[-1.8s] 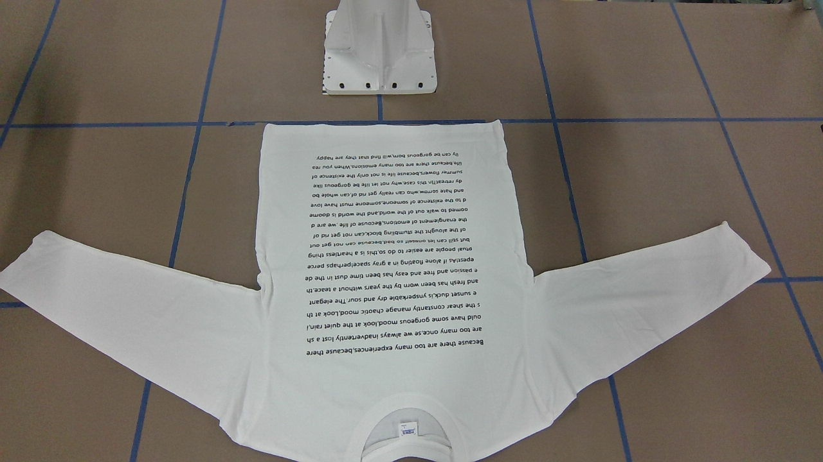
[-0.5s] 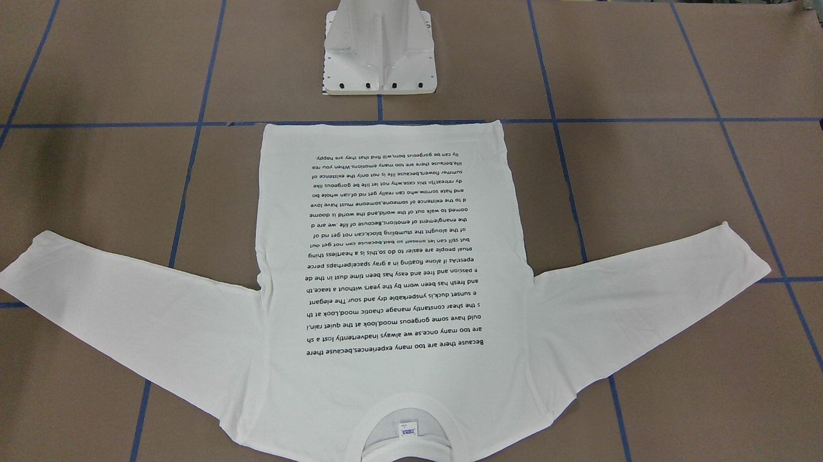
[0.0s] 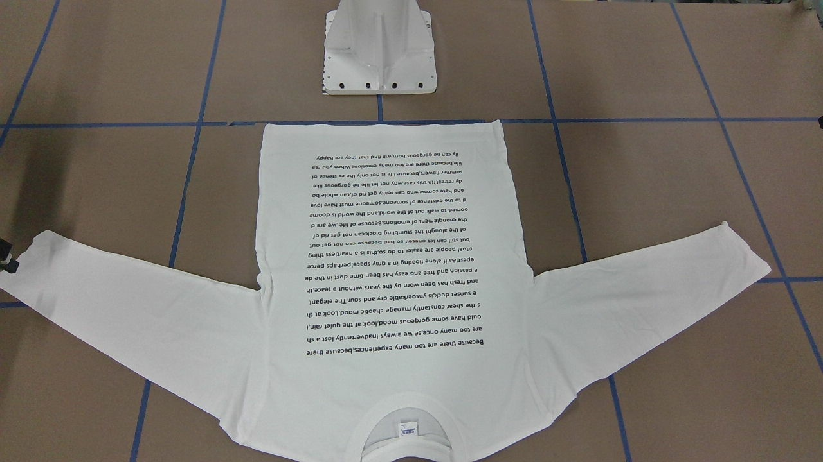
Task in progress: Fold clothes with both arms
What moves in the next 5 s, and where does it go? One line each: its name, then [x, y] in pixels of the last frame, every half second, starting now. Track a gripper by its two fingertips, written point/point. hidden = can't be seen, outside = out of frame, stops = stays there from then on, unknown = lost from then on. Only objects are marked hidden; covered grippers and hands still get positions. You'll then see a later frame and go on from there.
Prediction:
white long-sleeve shirt with black text: [391, 303] [391, 303] [391, 303] [391, 303] [391, 303] [391, 303] [395, 302] [402, 302] [416, 304] [428, 305] [430, 305]
robot's right gripper: [14, 270]/outside [28, 276]/outside [25, 273]/outside [22, 276]/outside [19, 279]/[6, 280] [19, 278]/[18, 278] [26, 260]/[24, 260] [82, 241]/[80, 241] [227, 254]/[225, 254] [381, 276]/[380, 276] [441, 278]/[439, 278]

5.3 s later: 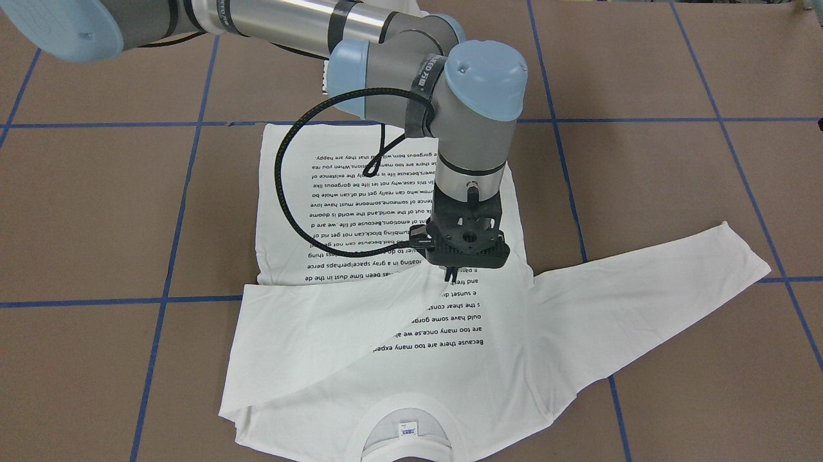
robot's left gripper: outside/[821, 128] outside/[821, 128] outside outside [819, 207]/[765, 192] [797, 192]/[750, 182] [772, 203]/[730, 196] [747, 220]/[707, 216] [739, 231]/[699, 226] [727, 229]/[694, 225] [726, 229]/[697, 225]
robot's right gripper: [457, 277]/[456, 277] [488, 281]/[467, 278] [509, 282]/[451, 276] [432, 297]/[370, 296] [298, 315]/[231, 326] [125, 287]/[55, 310] [37, 229]/outside [28, 219]/outside stops

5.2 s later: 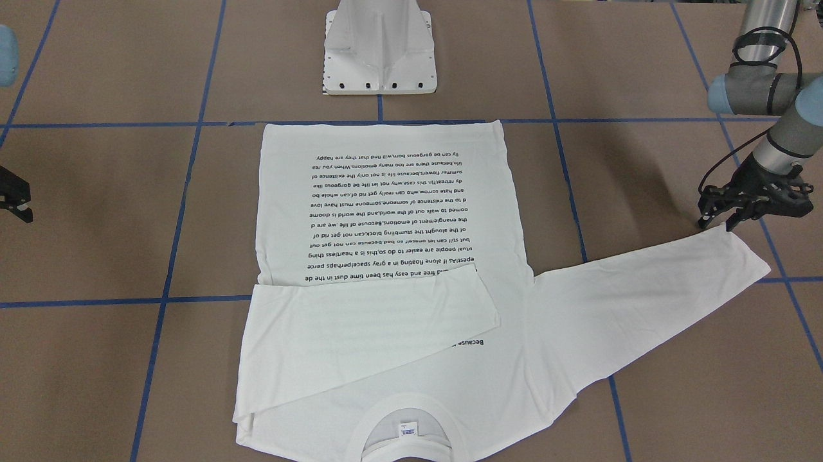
white long-sleeve shirt with black text: [436, 304] [435, 304] [428, 304] [421, 304] [414, 304] [407, 303] [400, 302] [396, 301] stops
robot's left gripper: [720, 229]/[701, 227] [709, 229]/[708, 229] [704, 239]/[703, 239] [665, 269]/[664, 269] [578, 288]/[577, 288] [471, 268]/[470, 268] [397, 263]/[396, 263] [351, 243]/[350, 243] [328, 230]/[327, 229] [342, 220]/[314, 211] [439, 216]/[391, 201]
robot's right gripper: [29, 219]/outside [29, 219]/outside [29, 219]/outside [29, 219]/outside [29, 220]/outside [29, 220]/outside [28, 220]/outside [28, 220]/outside [28, 220]/outside [35, 223]/outside [134, 226]/[70, 240]

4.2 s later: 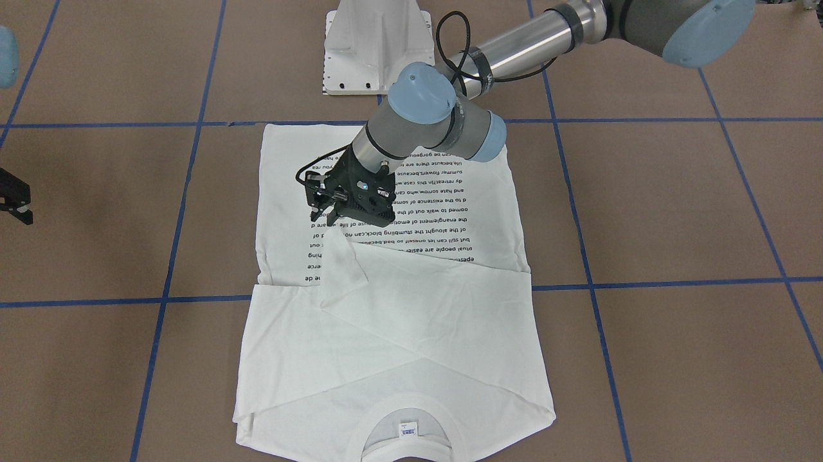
robot's left gripper: [324, 223]/[315, 220] [381, 219]/[338, 205] [499, 220]/[450, 202] [592, 230]/[541, 205] [600, 226]/[549, 200] stops
robot's right gripper: [28, 221]/outside [67, 227]/outside [202, 228]/[142, 238] [327, 250]/[274, 251] [380, 272]/[333, 268] [379, 274]/[341, 272] [378, 281]/[348, 279] [372, 284]/[345, 283] [368, 282]/[352, 281] [365, 282]/[354, 281] [359, 281]/[358, 281]

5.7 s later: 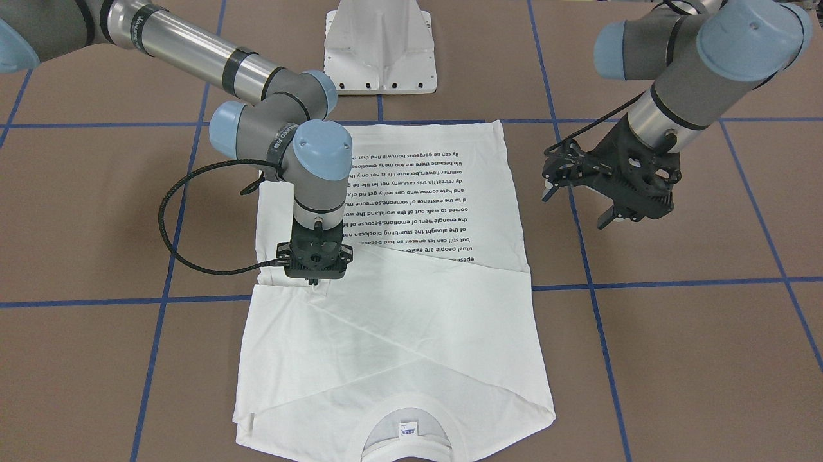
robot's left gripper: [596, 225]/[546, 199] [594, 224]/[544, 199] [593, 223]/[543, 199] [592, 222]/[542, 197] [552, 209]/[503, 192] [528, 162]/[484, 151] [529, 140]/[493, 131] [519, 138]/[486, 133] [508, 135]/[480, 131] [501, 132]/[478, 128] [492, 131]/[480, 129]
robot's right gripper: [314, 282]/[313, 282] [294, 273]/[293, 273] [276, 273]/[275, 273] [282, 272]/[261, 273] [299, 232]/[249, 235] [278, 161]/[229, 165] [276, 132]/[233, 138] [269, 130]/[227, 137] stops

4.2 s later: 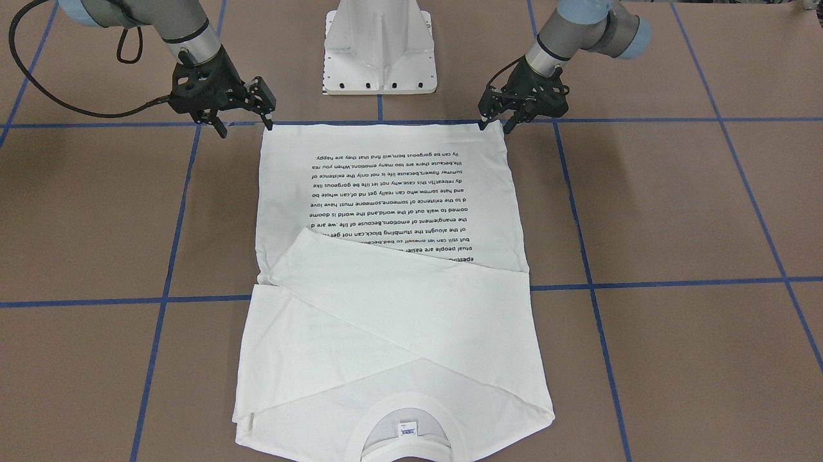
robot's left gripper: [503, 133]/[479, 129] [499, 132]/[478, 128] [486, 131]/[485, 130] [484, 129]/[483, 129] [483, 128]/[482, 128] stops
robot's right gripper: [270, 130]/[228, 137] [270, 130]/[228, 137] [269, 130]/[227, 137] [270, 129]/[228, 136] [269, 129]/[227, 136] [269, 128]/[227, 136] [266, 125]/[225, 132] [286, 124]/[252, 125] [289, 130]/[263, 129] [285, 132]/[260, 130] [282, 136]/[260, 133]

